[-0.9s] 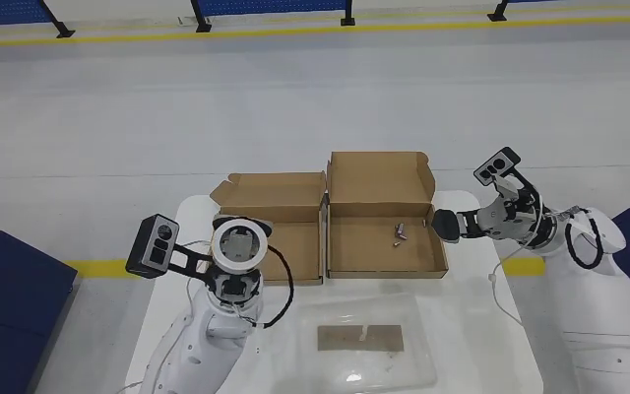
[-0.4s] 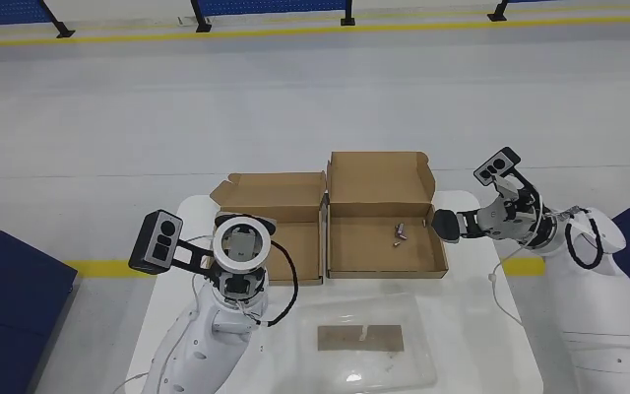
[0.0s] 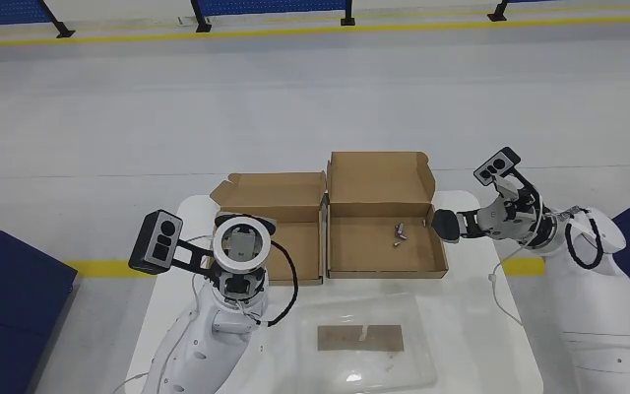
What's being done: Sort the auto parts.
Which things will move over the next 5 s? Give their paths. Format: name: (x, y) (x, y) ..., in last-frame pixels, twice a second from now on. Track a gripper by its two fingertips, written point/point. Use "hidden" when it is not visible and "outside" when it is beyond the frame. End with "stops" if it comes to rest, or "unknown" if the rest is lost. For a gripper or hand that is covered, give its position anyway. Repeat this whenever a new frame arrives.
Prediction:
white and silver ring: (241, 244) (225, 231) (265, 238) (250, 236) (234, 233) (234, 233) (234, 233) (235, 234) (280, 246) (284, 247) (291, 245)
left gripper: (218, 225)/(271, 230) (204, 217)/(256, 223) (242, 219)/(291, 230) (228, 217)/(278, 227) (214, 216)/(265, 224) (214, 216)/(265, 224) (214, 216)/(265, 224) (215, 217)/(267, 225) (259, 231)/(295, 241) (267, 235)/(294, 247) (277, 234)/(296, 248)

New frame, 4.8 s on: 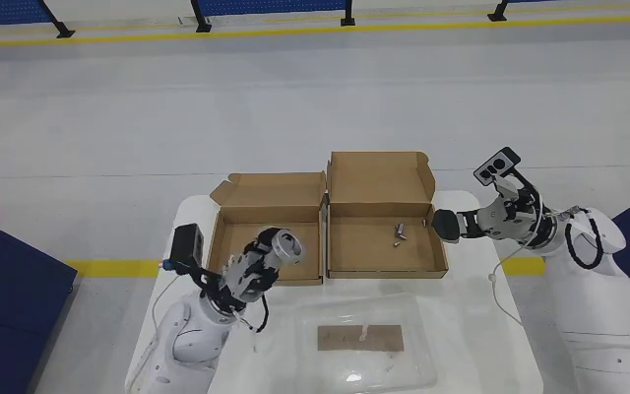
white and silver ring: (287, 247) (297, 241) (302, 232) (292, 220) (284, 218) (284, 230) (284, 242) (286, 250) (289, 254) (293, 258) (293, 258)
left gripper: (273, 236)/(293, 250) (284, 231)/(299, 245) (291, 225)/(303, 237) (282, 216)/(297, 225) (276, 214)/(290, 223) (276, 227)/(291, 234) (276, 239)/(291, 245) (278, 247)/(294, 252) (281, 252)/(297, 256) (282, 253)/(301, 258) (273, 244)/(302, 250)

